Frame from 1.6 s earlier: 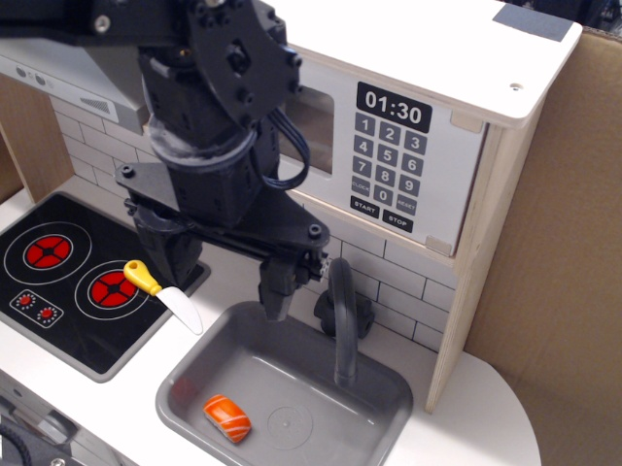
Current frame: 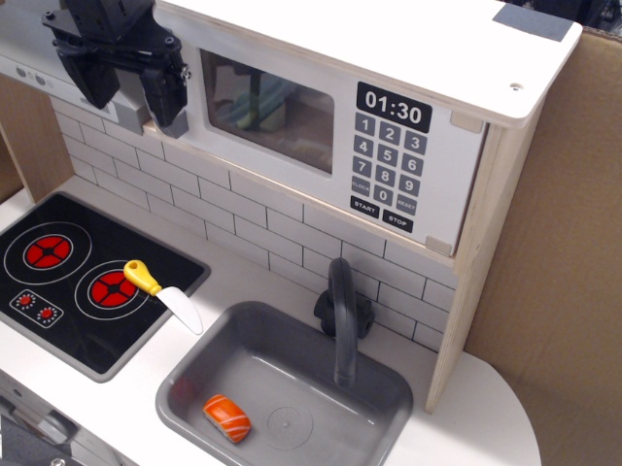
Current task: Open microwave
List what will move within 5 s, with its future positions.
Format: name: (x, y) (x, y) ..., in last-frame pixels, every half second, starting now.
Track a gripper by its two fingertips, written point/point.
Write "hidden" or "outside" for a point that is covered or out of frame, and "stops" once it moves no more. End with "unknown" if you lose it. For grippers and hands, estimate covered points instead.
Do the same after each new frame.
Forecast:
white microwave door: (311, 131) (311, 131) (311, 131) (307, 134) (295, 144) (282, 154) (280, 155) (280, 155) (273, 164) (267, 198) (268, 239)
black robot gripper: (100, 107)/(166, 126) (107, 100)/(171, 116) (126, 97)/(170, 108) (125, 102)/(150, 110) (97, 118)/(124, 128) (20, 144)/(66, 160) (0, 116)/(37, 135) (10, 87)/(46, 105) (48, 119)/(123, 134) (69, 138)/(146, 155) (91, 138)/(171, 156)

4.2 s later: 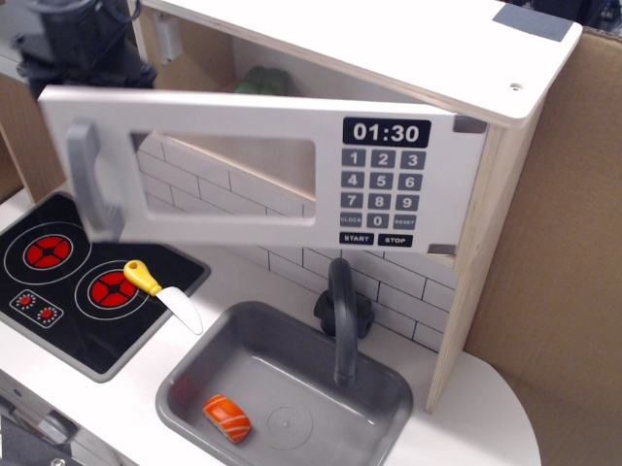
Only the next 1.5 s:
white microwave door: (266, 173) (268, 214) (269, 255) (270, 297)
black robot gripper: (56, 138)/(131, 155) (78, 138)/(156, 156) (100, 138)/(181, 156) (122, 138)/(206, 156)

